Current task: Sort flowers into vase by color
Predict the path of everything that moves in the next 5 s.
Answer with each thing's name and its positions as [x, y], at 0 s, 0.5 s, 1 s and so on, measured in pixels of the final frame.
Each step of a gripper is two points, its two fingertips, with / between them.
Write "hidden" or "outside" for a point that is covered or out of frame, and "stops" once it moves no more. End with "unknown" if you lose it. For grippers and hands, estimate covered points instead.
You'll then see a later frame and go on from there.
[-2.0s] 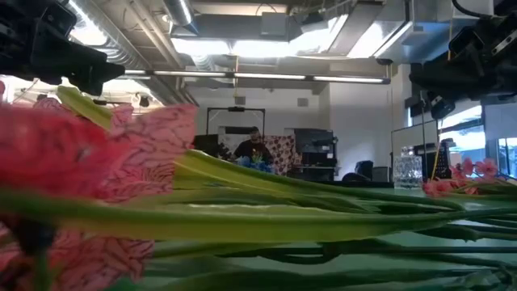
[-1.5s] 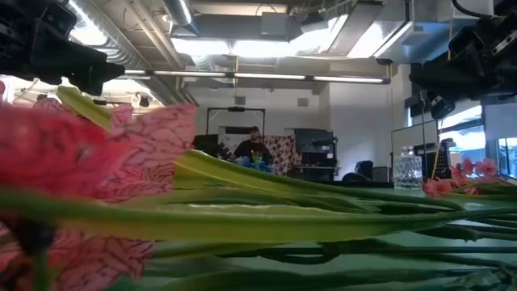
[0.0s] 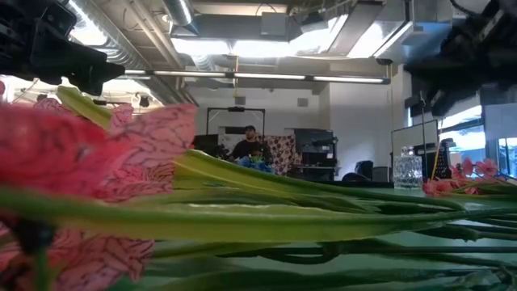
blue flower sprig: [258, 166] [258, 166] [258, 166] [258, 166] [258, 166] [252, 165] [254, 165] [266, 166] [279, 167] [284, 167] [284, 167]
robot's right gripper: [399, 65]/[398, 67] [352, 78]/[352, 80] [269, 80]/[282, 101] [253, 130]/[272, 139] [289, 182]/[305, 177] [269, 166]/[287, 169] [276, 191]/[294, 189] [325, 193]/[335, 190] [333, 191]/[340, 191] [312, 147]/[317, 149] [310, 168]/[316, 169]

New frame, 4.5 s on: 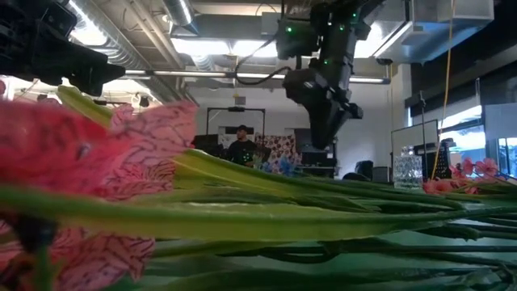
small white tulip: hidden hidden hidden hidden [263, 164] [338, 155] [333, 170] [332, 152] [333, 112] [373, 72] [376, 77]
blue flower sprig: [284, 167] [284, 167] [280, 167] [276, 167] [273, 167] [305, 170] [309, 170] stops
robot's right gripper: [312, 147]/[317, 149] [310, 168]/[316, 169] [299, 178]/[303, 180] [280, 184]/[285, 185] [279, 169]/[281, 169] [323, 164]/[326, 164] [310, 161]/[326, 163] [304, 189]/[312, 189] [314, 105]/[315, 105] [356, 43]/[356, 43] [366, 52]/[366, 52]

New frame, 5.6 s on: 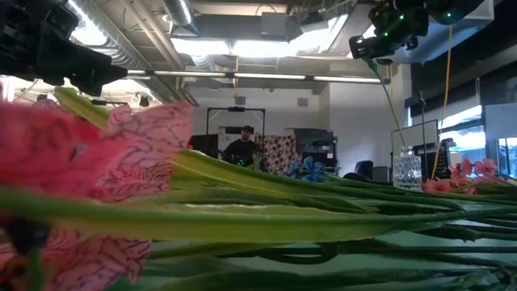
small white tulip: [380, 83] [387, 97] [389, 104] [388, 105] [384, 110] stops
blue flower sprig: [311, 171] [311, 171] [311, 171] [311, 171] [311, 171] [311, 171] [311, 171] [311, 171] [295, 168] stops
pink flower sprig: [470, 180] [470, 180] [470, 180] [470, 180] [470, 180] [470, 180] [470, 180] [470, 180] [422, 178] [423, 178] [404, 179]
robot's left gripper: [125, 71]/[110, 61] [125, 8]/outside outside outside outside outside outside outside outside outside outside
robot's right gripper: [365, 55]/[365, 55] [374, 74]/[375, 74] [379, 92]/[387, 90] [379, 76]/[397, 75] [384, 62]/[402, 65] [420, 89]/[438, 94] [494, 146]/[494, 142] outside [467, 173]/[467, 173] outside outside

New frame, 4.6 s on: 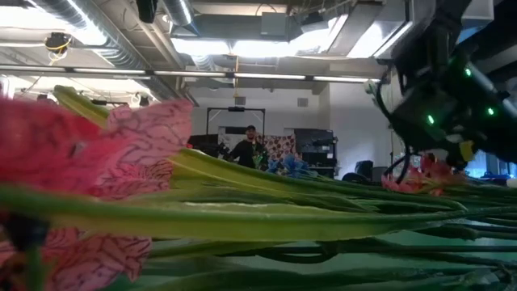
white tulip: hidden [513, 184] [513, 184] [509, 185] [495, 189] [499, 188] [488, 188] [450, 153] [400, 67] [415, 55] [409, 64]
pink flower sprig: [427, 179] [398, 179] [403, 181] [398, 181] [380, 179] stops
robot's right gripper: outside outside outside outside [469, 163]/[469, 163] outside outside [435, 154]/[436, 154] [377, 31]/[377, 31] [408, 29]/[408, 29] [403, 46]/[403, 46]

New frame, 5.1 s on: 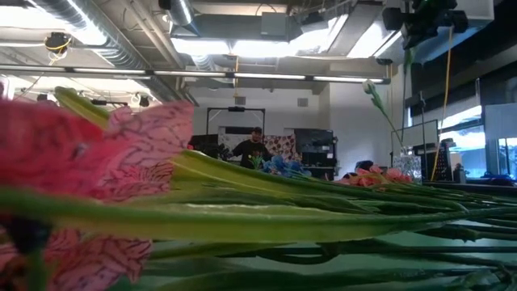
white tulip: [408, 66] [409, 66] [416, 78] [419, 95] [426, 98] [430, 99] stops
white tulip: hidden hidden hidden hidden hidden hidden hidden hidden hidden [192, 44] [256, 40]
robot's left gripper: outside outside outside outside [140, 32]/[143, 17] [80, 116]/[88, 110] [104, 168]/[114, 171] [105, 183]/[112, 186] [157, 137]/[159, 136] outside outside
robot's right gripper: [403, 46]/[403, 46] [406, 44]/[406, 44] [410, 57]/[410, 57] [407, 73]/[420, 72] [410, 73]/[432, 74] [392, 42]/[405, 50] [364, 22]/[375, 34] outside/[355, 14] outside outside outside

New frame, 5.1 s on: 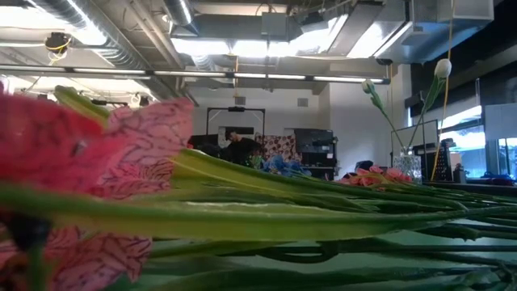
white tulip: [268, 39] [317, 39] [406, 53] [397, 65] [391, 75] [393, 77] [395, 86] [397, 100] [393, 97] [390, 94] [390, 94]
robot's left gripper: outside outside outside outside outside outside outside outside [163, 19]/[168, 6] [171, 18]/[176, 5] [171, 23]/[176, 9]
robot's right gripper: outside outside [390, 21]/[390, 21] [387, 32]/[388, 32] [382, 53]/[382, 53] [381, 55]/[382, 55] [384, 68]/[384, 68] [388, 94]/[397, 92] [391, 82]/[409, 81] [382, 52]/[395, 61] [379, 32]/[392, 41]

